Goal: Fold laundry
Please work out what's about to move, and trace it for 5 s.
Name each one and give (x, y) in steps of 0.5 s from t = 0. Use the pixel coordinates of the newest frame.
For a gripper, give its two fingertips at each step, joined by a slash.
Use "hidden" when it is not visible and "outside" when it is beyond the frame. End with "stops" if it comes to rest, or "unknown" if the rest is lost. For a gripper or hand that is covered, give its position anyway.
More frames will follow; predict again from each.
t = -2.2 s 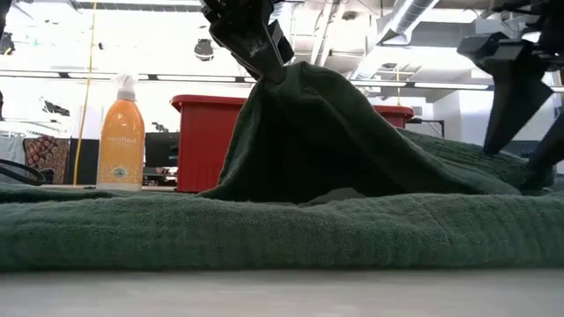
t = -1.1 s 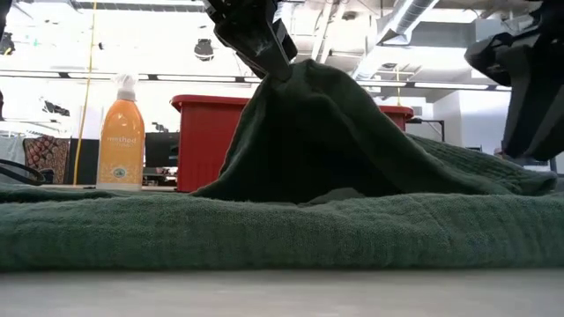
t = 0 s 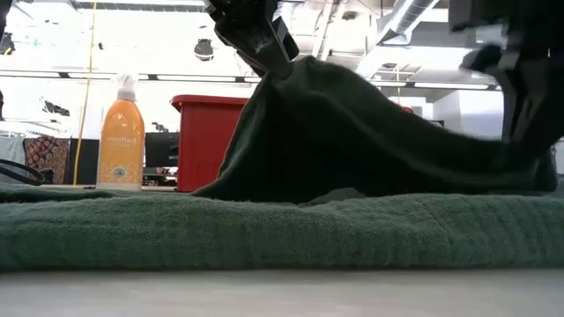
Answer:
green shirt: (304, 197) (315, 191) (313, 201) (294, 215) (286, 220) (286, 220) (285, 221) (284, 223) (286, 225) stops
left gripper: (289, 77)/(283, 79) (328, 88)/(299, 101) (352, 120)/(316, 131) (128, 84)/(117, 70) outside outside outside outside outside outside (2, 194)/(0, 185)
right gripper: (509, 158)/(516, 161) outside outside outside outside outside outside outside outside outside (242, 41)/(248, 49)

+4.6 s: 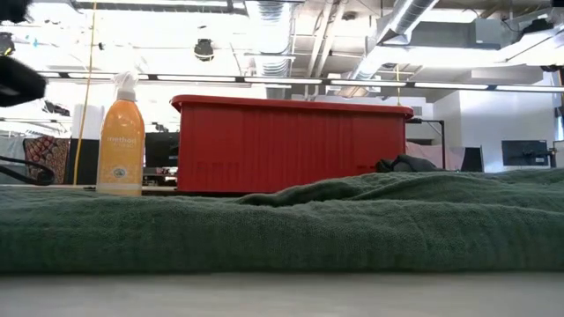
left gripper: outside (2, 194)/(0, 185) (5, 203)/(0, 201) (5, 203)/(0, 201) (5, 203)/(0, 201) (5, 203)/(0, 201) outside outside outside outside (41, 108)/(26, 99)
right gripper: outside (242, 41)/(248, 49) outside outside outside outside outside (412, 25)/(450, 41) outside outside outside

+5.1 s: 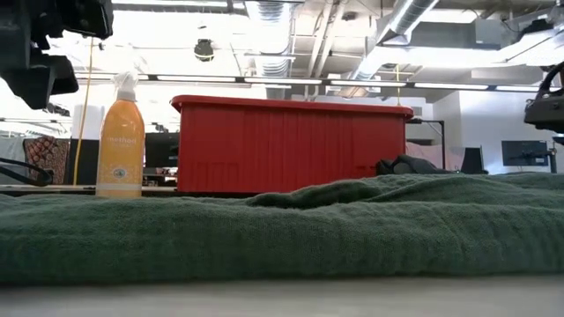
green shirt: (291, 234) (291, 234) (316, 222) (332, 217) (330, 223) (324, 232) (318, 240) (329, 230) (344, 216) (281, 190) (272, 192)
left gripper: (41, 108)/(26, 99) (67, 89)/(58, 85) (290, 81)/(291, 128) (429, 168)/(419, 183) (480, 189)/(468, 196) (510, 193)/(498, 199) (540, 197)/(527, 202) (369, 123)/(362, 116) (146, 28)/(148, 7) outside outside

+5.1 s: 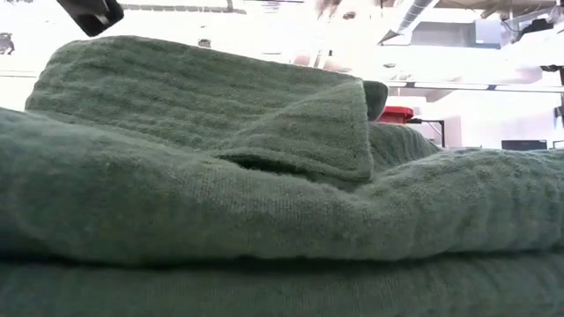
green shirt: (273, 194) (273, 194) (272, 194) (267, 194) (260, 194) (256, 194) (257, 196) (256, 197) (291, 186) (351, 166) (404, 120)
left gripper: outside outside (238, 85)/(212, 94) (224, 93)/(206, 102) (147, 98)/(132, 103) (77, 92)/(57, 96) (56, 113)/(32, 122) (81, 135)/(64, 148) (134, 142)/(122, 154) (196, 151)/(186, 160) (290, 121)/(283, 130)
right gripper: outside outside outside outside outside (479, 170)/(501, 179) (484, 173)/(500, 180) (487, 175)/(500, 181) (472, 147)/(483, 152) (443, 97)/(454, 102) (434, 52)/(444, 57)

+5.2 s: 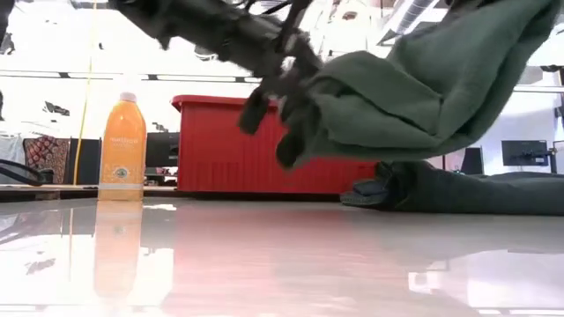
green shirt: (423, 95) (445, 106) (457, 125) (469, 144) (466, 148) stops
black garment: hidden hidden hidden hidden hidden hidden hidden hidden (315, 42) (286, 25) (345, 92)
left gripper: (337, 99)/(331, 107) (384, 90)/(379, 99) (392, 103)/(383, 113) (399, 116)/(387, 127) (351, 83)/(341, 94) (305, 62)/(296, 72) (292, 76)/(281, 85) (288, 77)/(278, 85) (269, 43)/(261, 52) (248, 13)/(231, 0) (234, 25)/(231, 2)
right gripper: (436, 35)/(446, 41) (483, 77)/(492, 80) (494, 93)/(508, 95) (505, 110)/(525, 109) (423, 83)/(441, 89) (345, 79)/(362, 90) (318, 119)/(331, 129) (310, 132)/(316, 136) outside outside outside

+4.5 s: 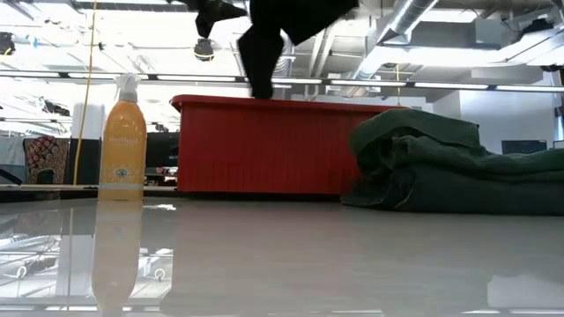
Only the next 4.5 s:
black garment: (286, 25) (345, 92) (382, 130) (398, 141) (401, 144) (401, 145) (383, 128) (251, 132) (165, 139) (159, 144)
left gripper: (248, 13)/(231, 0) (234, 25)/(231, 2) (243, 18)/(237, 40) (250, 79)/(243, 106) (262, 70)/(268, 95) (311, 109)/(300, 122) (304, 4)/(298, 13) outside outside outside
right gripper: outside outside (423, 40)/(432, 44) (469, 64)/(478, 67) (474, 75)/(483, 77) (486, 84)/(495, 85) (467, 75)/(480, 77) (382, 60)/(395, 42) (317, 88)/(321, 83) (296, 135)/(297, 149)

